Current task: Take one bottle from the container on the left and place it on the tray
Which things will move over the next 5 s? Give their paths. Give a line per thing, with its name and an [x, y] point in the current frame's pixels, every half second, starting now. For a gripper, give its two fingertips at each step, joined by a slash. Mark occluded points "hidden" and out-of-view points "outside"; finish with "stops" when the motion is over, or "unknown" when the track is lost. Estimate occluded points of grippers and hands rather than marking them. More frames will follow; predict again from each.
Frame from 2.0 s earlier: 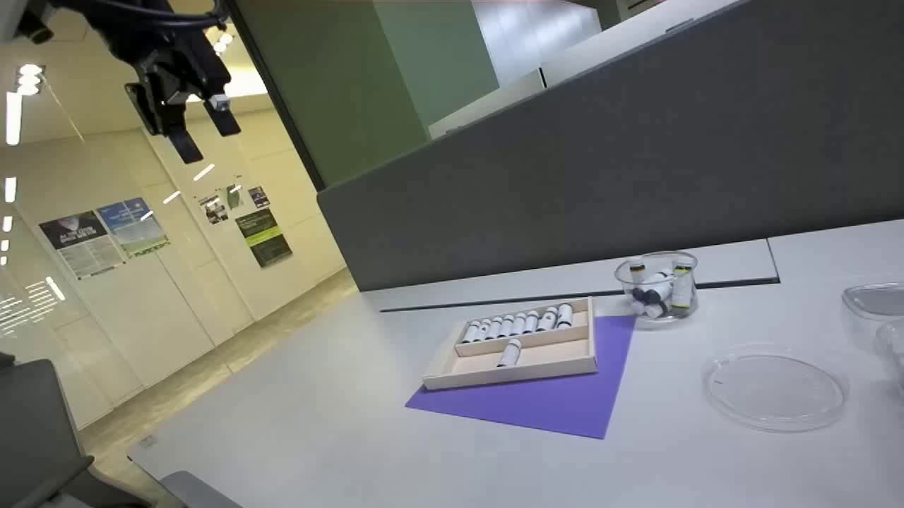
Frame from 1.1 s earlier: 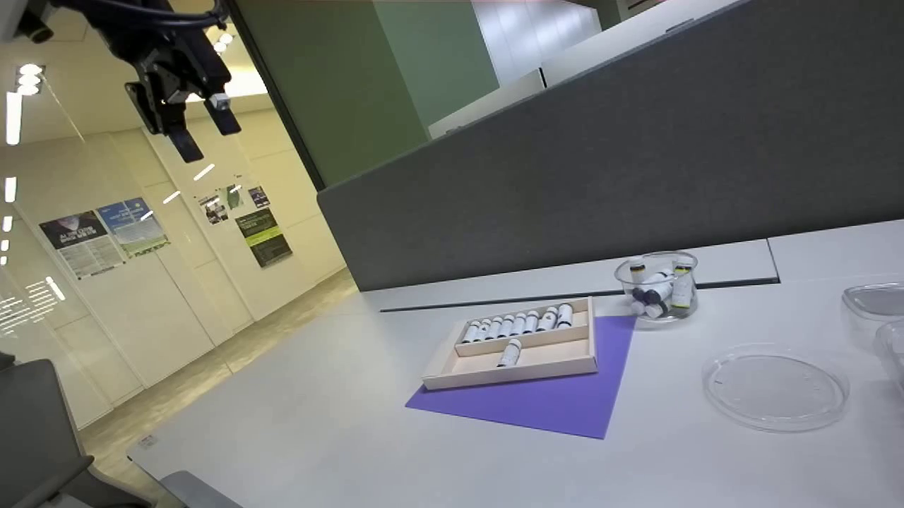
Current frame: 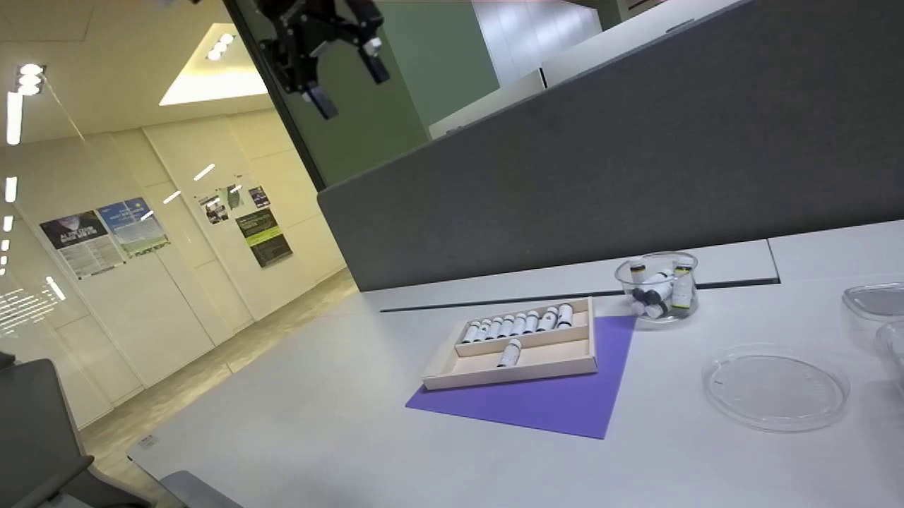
gripper: [381, 80]/[333, 114] outside/[469, 41] outside/[477, 37] outside/[477, 37] [566, 28]/[498, 72] [625, 126]/[559, 145] [663, 174]/[600, 189] [670, 177]/[607, 192] [670, 181]/[606, 196] [671, 220]/[611, 220] [684, 249]/[625, 244]

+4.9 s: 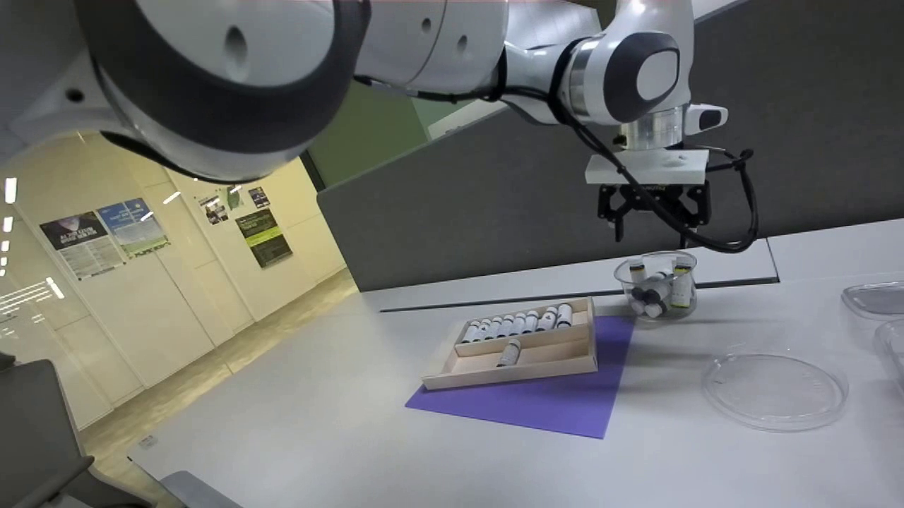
white bottle with yellow-green band: [682, 285] [677, 288] [672, 291] [667, 293] [663, 295] [659, 296] [659, 296] [659, 296] [661, 296] [666, 296] [668, 297]
white bottle with brown band: [638, 279] [640, 278] [642, 276] [646, 275] [651, 274] [654, 274] stops
gripper: [682, 247]/[623, 242] [691, 255]/[632, 249] [684, 268]/[626, 255] [679, 277]/[622, 261] [678, 290]/[621, 272] [672, 295]/[630, 281] [661, 293]/[645, 288] [654, 292]/[654, 292] [671, 292]/[640, 282] [689, 279]/[629, 266] [687, 272]/[625, 269]

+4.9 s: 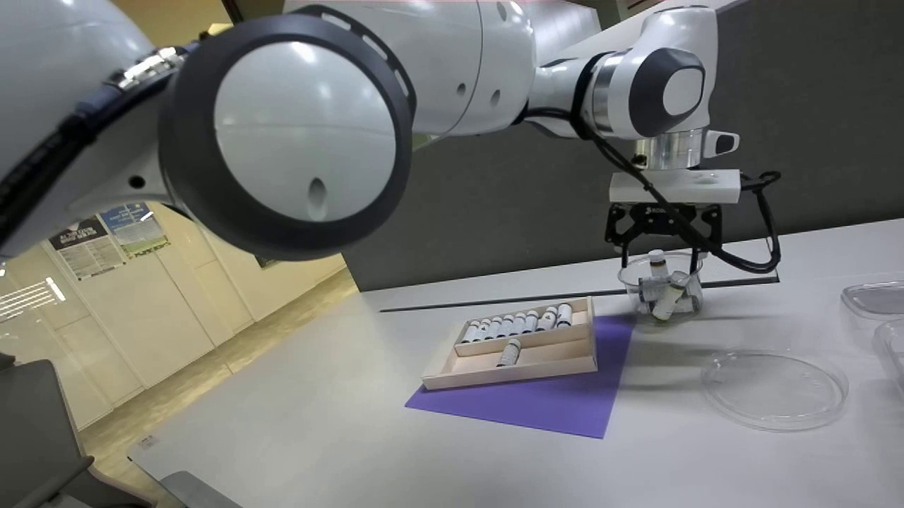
gripper: [691, 272]/[629, 267] [672, 270]/[609, 270] [706, 258]/[643, 269] [708, 259]/[644, 271] [700, 259]/[642, 277] [702, 258]/[647, 279] [704, 263]/[650, 284] [697, 260]/[645, 282] [678, 259]/[630, 282] [686, 264]/[635, 286] [686, 282]/[649, 295]

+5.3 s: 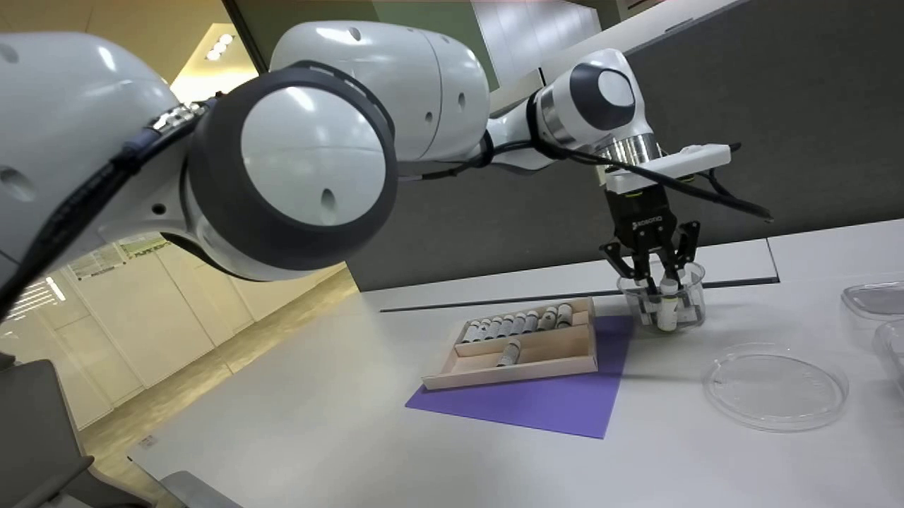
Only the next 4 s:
white bottle with yellow-green band: [668, 305] [664, 307] [645, 258] [612, 251] [581, 276] [565, 309] [557, 328] [556, 335] [562, 343]
gripper: [676, 298]/[659, 302] [672, 304]/[657, 306] [654, 252]/[639, 255] [622, 237]/[609, 240] [584, 273]/[572, 274] [572, 307]/[559, 307] [564, 325]/[551, 324] [565, 334]/[547, 332] [592, 314]/[549, 315]

